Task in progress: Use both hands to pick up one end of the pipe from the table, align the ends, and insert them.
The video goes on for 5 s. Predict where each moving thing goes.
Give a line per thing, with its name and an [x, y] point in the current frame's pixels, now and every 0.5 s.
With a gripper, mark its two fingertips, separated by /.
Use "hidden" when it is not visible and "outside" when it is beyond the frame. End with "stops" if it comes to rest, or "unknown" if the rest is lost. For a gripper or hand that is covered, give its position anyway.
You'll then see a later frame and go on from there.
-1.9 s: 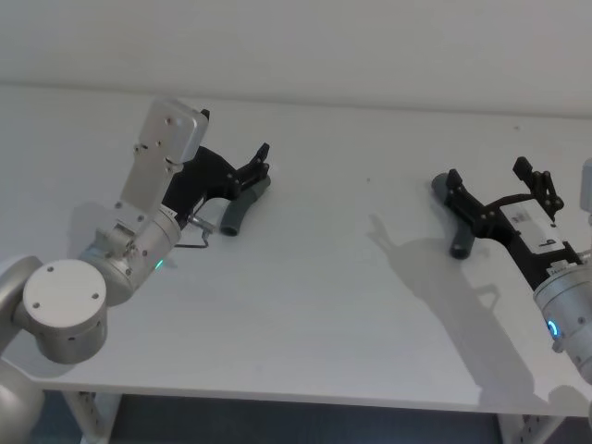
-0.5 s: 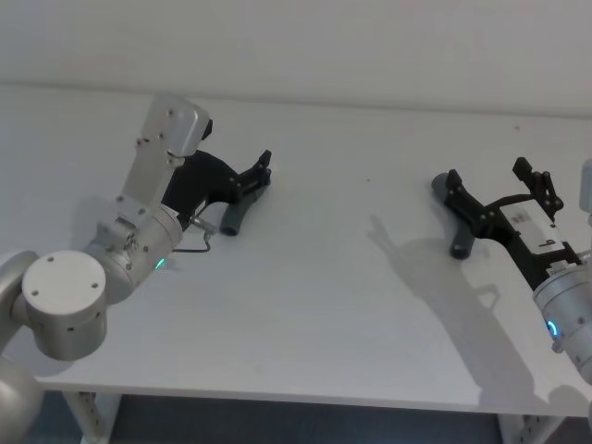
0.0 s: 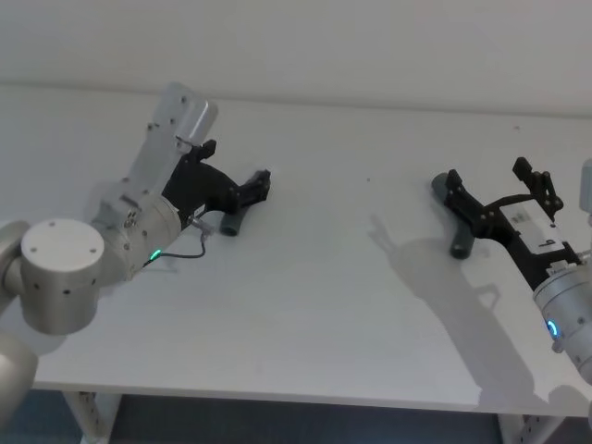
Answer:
robot's left gripper: [215, 145]/[266, 177] [213, 157]/[261, 187] [226, 158]/[272, 186] [233, 170]/[279, 196] [233, 175]/[277, 202] [231, 177]/[276, 203] [234, 182]/[273, 205] [245, 189]/[264, 200] stops
robot's right gripper: [452, 173]/[517, 159] [452, 173]/[517, 159] [452, 173]/[517, 159] [452, 173]/[517, 159] [452, 173]/[517, 159] [452, 172]/[517, 159] [452, 173]/[517, 159] [452, 173]/[517, 159] [452, 175]/[516, 160] [450, 192]/[511, 176] [444, 201]/[502, 191]

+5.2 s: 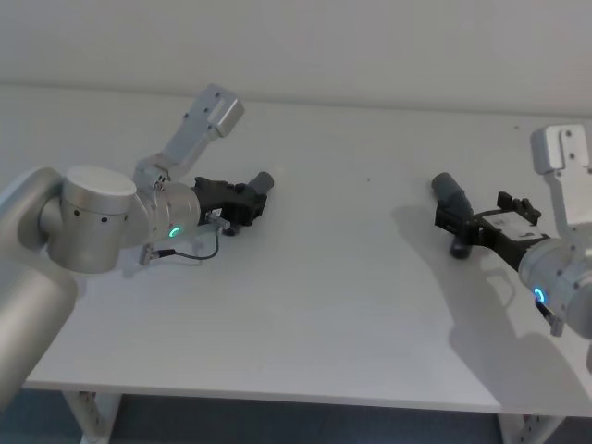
gray hose with white connector: [249, 199] [249, 199] [249, 199] [249, 199] [249, 199] [249, 198] [248, 193] [248, 172] [249, 156] [255, 158] [262, 164]
gray corrugated hose: [459, 215] [459, 215] [459, 215] [458, 214] [459, 212] [462, 211] [461, 206] [458, 184] [453, 167] [444, 175] [431, 198]
robot's left gripper: [246, 191]/[262, 200] [246, 191]/[262, 200] [246, 191]/[262, 200] [246, 191]/[262, 200] [246, 191]/[262, 200] [246, 191]/[262, 200] [246, 185]/[261, 194] [246, 153]/[260, 166] [252, 144]/[263, 161] [259, 149]/[266, 169] [267, 156]/[270, 177]
robot's right gripper: [441, 203]/[498, 194] [437, 206]/[493, 198] [436, 207]/[491, 199] [437, 207]/[491, 199] [449, 205]/[479, 201] [457, 205]/[472, 203] [457, 200]/[473, 198] [453, 169]/[469, 166] [442, 157]/[457, 151] [428, 166]/[441, 156] [413, 194]/[423, 181]

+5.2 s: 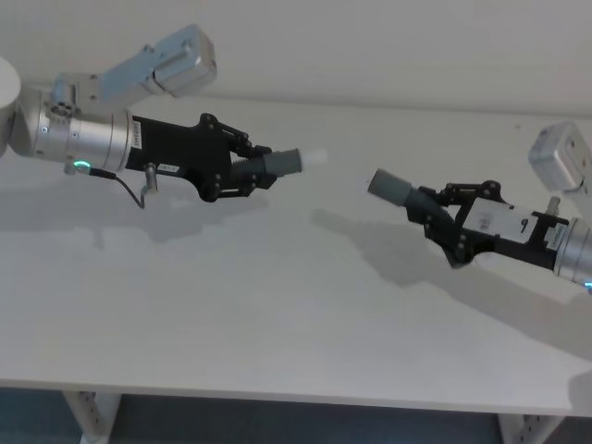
gray hose with white connector: [265, 166] [277, 171] [279, 174] [280, 175] [281, 177] [280, 178] [278, 180] [273, 183] [271, 183] [272, 185] [271, 188]
gray corrugated hose: [426, 207] [419, 228] [413, 221] [406, 216] [400, 210] [397, 206] [395, 202] [393, 202] [390, 201] [387, 200] [384, 199]
robot's left gripper: [270, 158]/[273, 179] [283, 163]/[285, 184] [285, 166]/[288, 188] [284, 168]/[287, 189] [287, 169]/[290, 190] [287, 171]/[290, 192] [284, 174]/[287, 195] [277, 177]/[280, 198] [275, 177]/[279, 197] [277, 177]/[281, 198] [275, 184]/[279, 204]
robot's right gripper: [409, 209]/[417, 194] [404, 232]/[410, 215] [398, 226]/[404, 208] [392, 222]/[398, 205] [385, 214]/[392, 196] [382, 207]/[389, 190] [382, 204]/[389, 187] [380, 204]/[387, 188] [377, 205]/[383, 188] [373, 204]/[379, 188] [371, 202]/[377, 185]

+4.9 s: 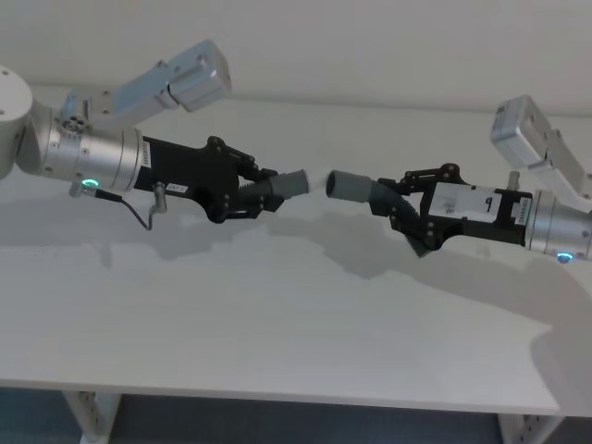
gray hose with white connector: [272, 187] [266, 191] [265, 182] [267, 178] [268, 180] [270, 186] [274, 180] [280, 176] stops
gray corrugated hose: [384, 200] [385, 197] [386, 196] [386, 196] [386, 194] [386, 191] [387, 192] [388, 194] [392, 189] [402, 182] [407, 192]
robot's left gripper: [276, 181]/[280, 202] [269, 186]/[272, 206] [268, 176]/[272, 197] [270, 172]/[274, 192] [271, 175]/[275, 196] [272, 181]/[276, 201] [278, 173]/[283, 192] stops
robot's right gripper: [371, 202]/[377, 186] [372, 201]/[378, 185] [373, 201]/[378, 185] [371, 202]/[377, 185] [370, 198]/[377, 182] [371, 194]/[378, 179] [372, 197]/[378, 182] [374, 200]/[380, 185] [380, 191]/[386, 176] [390, 187]/[397, 171] [395, 200]/[400, 183]

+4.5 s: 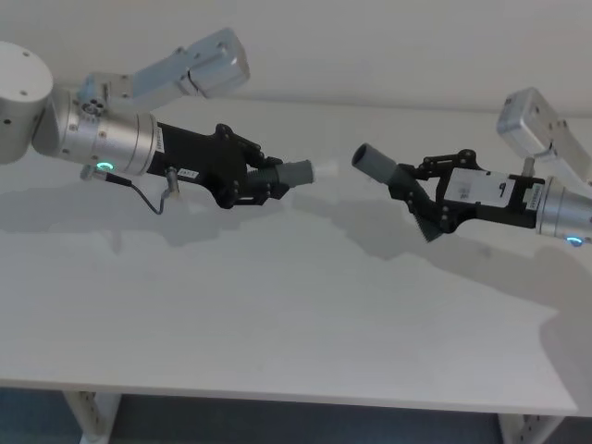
gray hose with white connector: [277, 175] [277, 175] [277, 176] [279, 176] [283, 176] [280, 176] [280, 179] [284, 182] [287, 184] stops
gray corrugated hose: [402, 182] [407, 192] [411, 200] [407, 203] [400, 207] [399, 204] [399, 202] [398, 199] [397, 194] [396, 189] [395, 187]
robot's left gripper: [281, 169]/[285, 189] [280, 169]/[285, 189] [280, 169]/[284, 189] [283, 169]/[287, 189] [288, 169]/[291, 189] [284, 171]/[288, 190] [283, 172]/[287, 192] [288, 176]/[291, 196] [290, 177]/[294, 197] stops
robot's right gripper: [390, 187]/[397, 171] [395, 200]/[400, 183] [397, 205]/[401, 188] [393, 207]/[397, 190] [385, 213]/[388, 195] [385, 211]/[388, 193] [385, 209]/[387, 191] [385, 207]/[387, 189] [384, 201]/[386, 183] [383, 194]/[386, 176] [383, 192]/[385, 173]

